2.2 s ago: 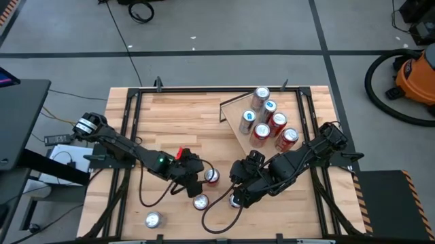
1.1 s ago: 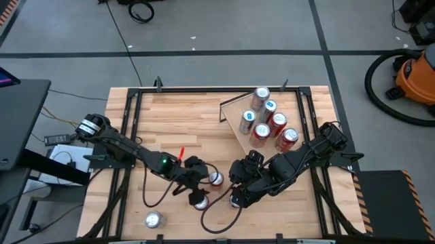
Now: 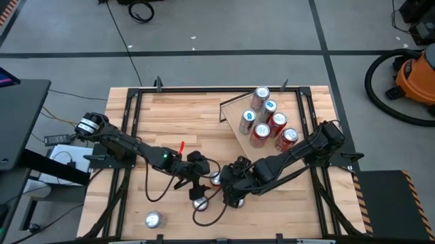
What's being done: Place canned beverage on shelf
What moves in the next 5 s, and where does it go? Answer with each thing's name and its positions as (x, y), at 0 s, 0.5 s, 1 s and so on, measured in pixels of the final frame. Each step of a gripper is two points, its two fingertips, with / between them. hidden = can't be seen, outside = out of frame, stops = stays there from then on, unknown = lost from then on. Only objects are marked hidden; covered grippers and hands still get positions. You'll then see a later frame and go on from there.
robot's left gripper: (208, 170)/(210, 188) (201, 156)/(209, 171) (203, 156)/(211, 172) (203, 160)/(210, 175) (201, 167)/(207, 183) (195, 160)/(203, 175) (201, 155)/(209, 170) (200, 165)/(207, 181) (193, 158)/(201, 173) (197, 152)/(207, 166) (196, 164)/(204, 180)
robot's right gripper: (223, 191)/(230, 173) (220, 185)/(227, 168) (224, 184)/(228, 167) (222, 180)/(226, 163) (224, 174)/(228, 157) (225, 181)/(229, 163) (218, 184)/(222, 167) (221, 173)/(226, 155) (221, 182)/(225, 164) (215, 179)/(220, 162) (221, 171)/(225, 154)

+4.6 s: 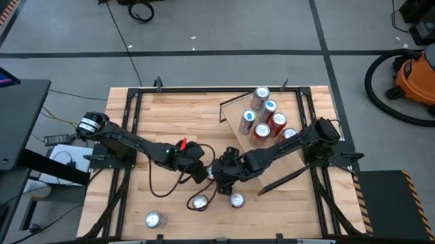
red soda can: (213, 175) (212, 175) (212, 175) (211, 176) (211, 176) (211, 176) (211, 175) (208, 173) (231, 178) (262, 167) (272, 166)
robot's left gripper: (197, 153)/(207, 167) (195, 165)/(203, 181) (187, 162)/(196, 178) (173, 154)/(182, 169) (165, 152)/(174, 166) stops
robot's right gripper: (216, 178)/(220, 161) (221, 170)/(225, 153) (217, 181)/(221, 163) (209, 184)/(211, 165) (204, 181)/(206, 163) (209, 183)/(209, 166) (209, 182)/(210, 167) (206, 180)/(206, 164) (227, 187)/(227, 168) (259, 176)/(262, 157) (274, 166)/(278, 149)

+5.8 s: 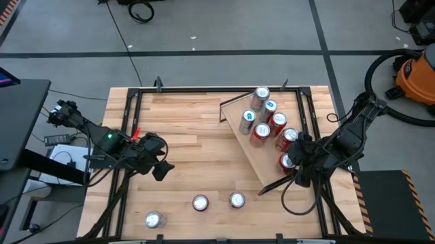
robot's right gripper: (284, 170)/(286, 153) (285, 173)/(287, 154) (288, 170)/(291, 151) (268, 173)/(270, 151) (264, 179)/(264, 160) (264, 180)/(267, 169) (263, 179)/(269, 170) (265, 182)/(272, 173) (268, 186)/(277, 172) (267, 184)/(276, 170) (266, 177)/(274, 163)

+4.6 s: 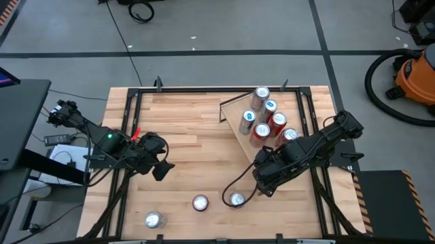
robot's right gripper: (267, 184)/(276, 170) (263, 177)/(271, 162) (248, 195)/(254, 182) (248, 201)/(255, 189) (249, 198)/(257, 186) (253, 192)/(261, 180) (254, 191)/(264, 180) (258, 186)/(267, 176) (246, 192)/(254, 182) (255, 182)/(262, 172) (271, 166)/(279, 155)

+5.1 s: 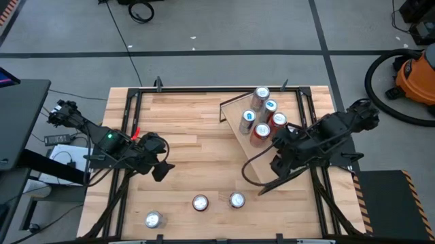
red soda can: (237, 200) (237, 200) (237, 200) (237, 200) hidden hidden hidden hidden hidden hidden (252, 161)
robot's left gripper: (166, 152)/(175, 166) (168, 152)/(176, 167) (179, 168)/(183, 184) (179, 186)/(182, 204) (177, 189)/(181, 205) (178, 188)/(181, 204) (179, 184)/(183, 201) stops
robot's right gripper: (270, 164)/(278, 153) (268, 170)/(273, 158) (252, 195)/(253, 180) (243, 205)/(241, 189) (236, 216)/(233, 197) (237, 214)/(233, 193) (238, 212)/(234, 194) (237, 211)/(235, 194) (239, 194)/(243, 177) (243, 176)/(250, 160) (246, 164)/(255, 149)

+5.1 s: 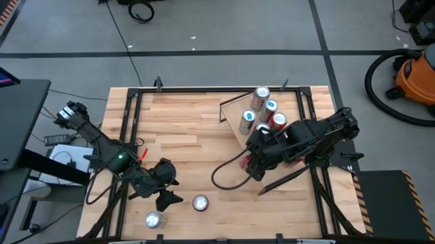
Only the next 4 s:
red soda can: (252, 161) (263, 157) (263, 155) stops
robot's left gripper: (179, 184)/(183, 201) (179, 184)/(183, 201) (180, 182)/(184, 198) (180, 182)/(184, 198) (180, 182)/(184, 198) (180, 182)/(184, 198) (180, 182)/(184, 198) (183, 179)/(188, 195) (190, 179)/(191, 198)
robot's right gripper: (248, 163)/(257, 149) (258, 161)/(269, 148) (258, 158)/(269, 146) (258, 158)/(268, 144) (258, 159)/(268, 144) (258, 158)/(268, 144) (258, 154)/(268, 139) (258, 157)/(266, 140) (247, 172)/(251, 152)

